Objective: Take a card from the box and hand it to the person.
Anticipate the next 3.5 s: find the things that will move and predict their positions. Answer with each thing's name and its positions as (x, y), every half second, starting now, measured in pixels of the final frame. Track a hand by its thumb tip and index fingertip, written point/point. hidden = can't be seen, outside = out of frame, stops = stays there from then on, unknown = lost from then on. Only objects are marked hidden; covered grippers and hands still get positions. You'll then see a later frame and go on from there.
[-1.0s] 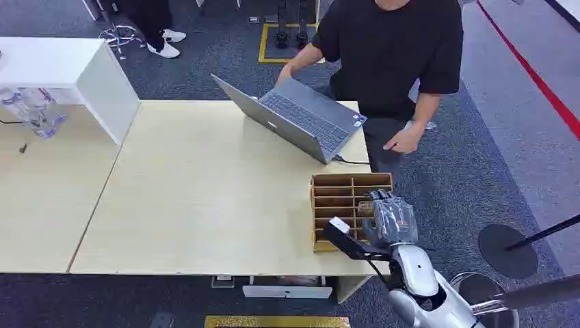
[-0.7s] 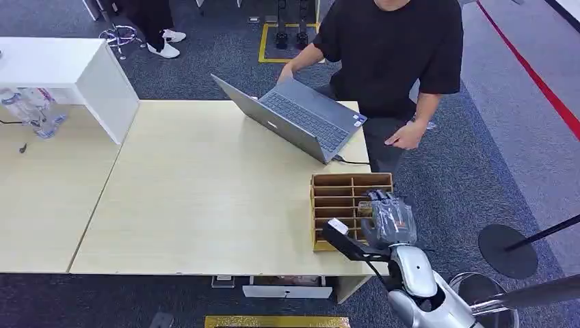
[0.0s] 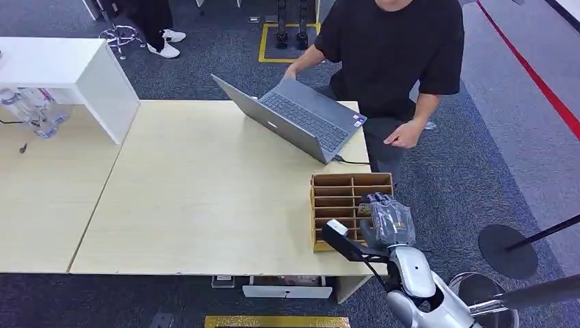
robot hand: (362, 222)/(362, 200) (363, 220)/(364, 203) (365, 212)/(364, 205) (365, 208)/(365, 202) (360, 197)/(360, 188) (362, 190)/(362, 181) (395, 176)/(397, 166) (418, 152)/(420, 143)
human hand on the right: (384, 141)/(392, 144) (376, 158)/(384, 157) (387, 138)/(395, 140) (374, 154)/(384, 155) (387, 137)/(395, 140) (383, 150)/(392, 151) (401, 138)/(405, 143) (413, 156)/(421, 164)

